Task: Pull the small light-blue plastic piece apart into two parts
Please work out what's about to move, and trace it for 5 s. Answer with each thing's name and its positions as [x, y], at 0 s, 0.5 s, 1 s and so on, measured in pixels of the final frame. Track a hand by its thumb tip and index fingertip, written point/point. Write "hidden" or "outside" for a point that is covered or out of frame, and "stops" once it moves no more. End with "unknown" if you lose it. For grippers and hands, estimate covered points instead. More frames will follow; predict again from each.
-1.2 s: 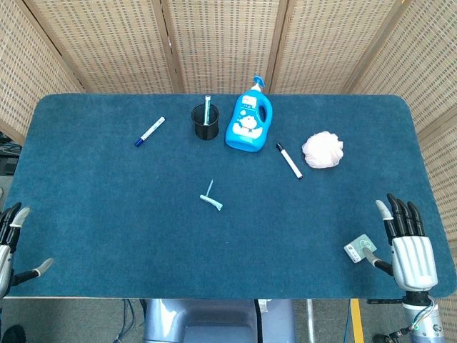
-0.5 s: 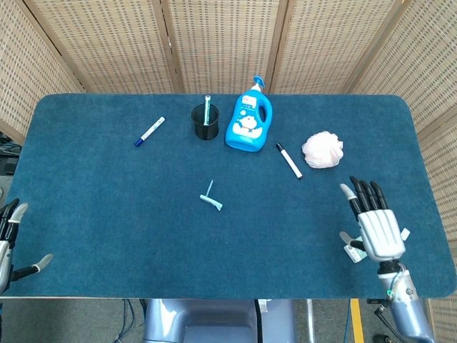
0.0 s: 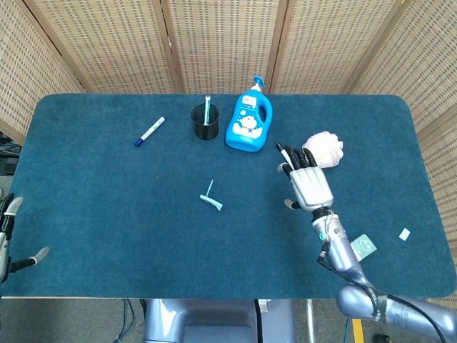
thick light-blue plastic piece: [211, 202] [211, 202] [211, 202] [211, 202] [211, 201] [211, 200] [211, 199] [211, 194] [208, 188] [199, 189] [199, 187]
thin light-blue strip: [209, 188] [209, 188] [209, 188] [209, 188] [209, 188] [209, 188] [209, 188] [203, 184] [196, 180] [185, 182] [185, 180]
left robot hand: [48, 249]/[21, 198] [45, 244]/[18, 193] [44, 243]/[16, 193] [44, 243]/[16, 193] [44, 243]/[16, 193] [44, 243]/[17, 193] [45, 243]/[18, 193] [47, 242]/[20, 191] [49, 216]/[29, 164] [101, 186]/[102, 148] [137, 180]/[144, 151]
right robot hand: [286, 202]/[279, 169] [236, 205]/[232, 178] [222, 210]/[222, 186] [219, 211]/[220, 192] [215, 209]/[218, 194] [216, 204]/[218, 194] [216, 202]/[218, 194] [216, 196]/[217, 187] [215, 189]/[215, 181] [207, 189]/[205, 180] [208, 187]/[206, 178]

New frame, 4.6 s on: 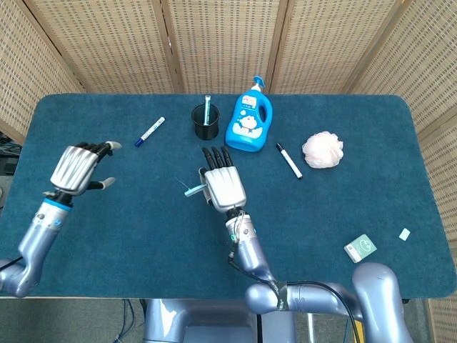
thick light-blue plastic piece: [196, 189] [200, 187] [202, 185] [202, 186] [203, 186] [204, 186] [205, 185] [207, 185] [214, 183] [225, 185] [236, 191]
thin light-blue strip: [183, 183] [185, 179] [187, 178] [187, 179] [188, 179] [190, 179] [192, 179] [194, 179] [180, 177] [158, 180] [141, 184]
left robot hand: [114, 179]/[120, 146] [143, 181]/[150, 152] [166, 183]/[173, 158] [174, 185]/[182, 159] [179, 186]/[189, 159] [188, 184]/[195, 167] [192, 180]/[196, 171] [193, 179]/[197, 173] [179, 178]/[181, 171] [147, 180]/[151, 158] [115, 185]/[119, 142]
right robot hand: [205, 189]/[203, 180] [208, 186]/[206, 178] [210, 185]/[208, 177] [210, 186]/[208, 177] [211, 186]/[209, 177] [212, 186]/[210, 177] [214, 185]/[212, 177] [215, 185]/[213, 177] [222, 183]/[220, 174] [229, 187]/[226, 169] [237, 191]/[232, 155]

